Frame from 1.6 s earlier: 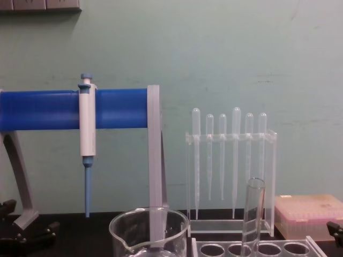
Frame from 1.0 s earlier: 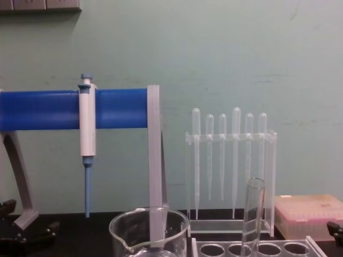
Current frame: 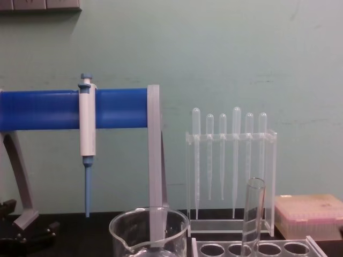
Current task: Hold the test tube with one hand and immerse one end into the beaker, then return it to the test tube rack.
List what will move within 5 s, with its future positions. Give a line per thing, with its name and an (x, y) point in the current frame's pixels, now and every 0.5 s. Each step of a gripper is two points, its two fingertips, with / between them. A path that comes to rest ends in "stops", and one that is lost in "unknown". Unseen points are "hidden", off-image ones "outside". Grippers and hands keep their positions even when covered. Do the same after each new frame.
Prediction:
glass test tube: (251, 236) (251, 236) (251, 236) (251, 236) (254, 224) (257, 213) (260, 191) (259, 169) (257, 161) stops
robot's right gripper: outside outside (241, 248)/(273, 197) (226, 240)/(257, 196) (234, 227)/(250, 207) (243, 204)/(251, 194) (260, 152)/(269, 147) (253, 129)/(262, 125) (251, 124)/(259, 120) stops

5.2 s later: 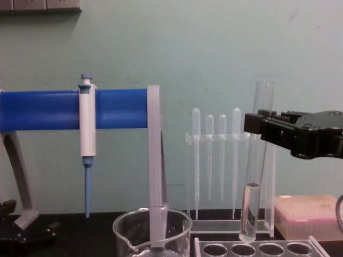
glass test tube: (256, 162) (256, 162) (256, 162) (248, 158) (204, 133) (167, 145) (155, 183) (155, 212) (155, 221) stops
robot's right gripper: (250, 124)/(259, 121) (250, 124)/(259, 121) (250, 124)/(259, 121) (250, 124)/(259, 121) (196, 92)/(205, 89) (150, 101)/(160, 98) (146, 152)/(155, 147) (144, 185)/(153, 179) (145, 194)/(155, 188) stops

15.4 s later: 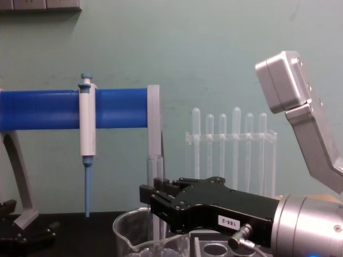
glass test tube: (156, 221) (156, 221) (156, 221) (156, 221) (154, 216) (151, 210) (150, 190) (166, 125) (228, 114) (250, 159) (251, 181)
robot's right gripper: (146, 193)/(155, 187) (146, 193)/(155, 187) (146, 193)/(155, 187) (146, 193)/(155, 187) (146, 193)/(155, 187) (146, 193)/(155, 187) (137, 155)/(147, 150) (151, 75)/(161, 72) (227, 72)/(236, 70) (243, 122)/(252, 119) (243, 148)/(252, 144)

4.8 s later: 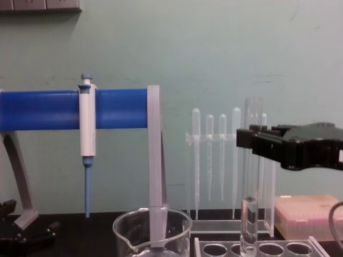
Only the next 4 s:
glass test tube: (251, 177) (251, 186) (250, 202) (246, 214) (243, 226) stops
robot's right gripper: (243, 140)/(252, 136) (243, 150)/(252, 146) (241, 170)/(250, 165) (238, 199)/(246, 193) (236, 206)/(253, 194) (287, 243)/(323, 215) outside outside (341, 227)/outside

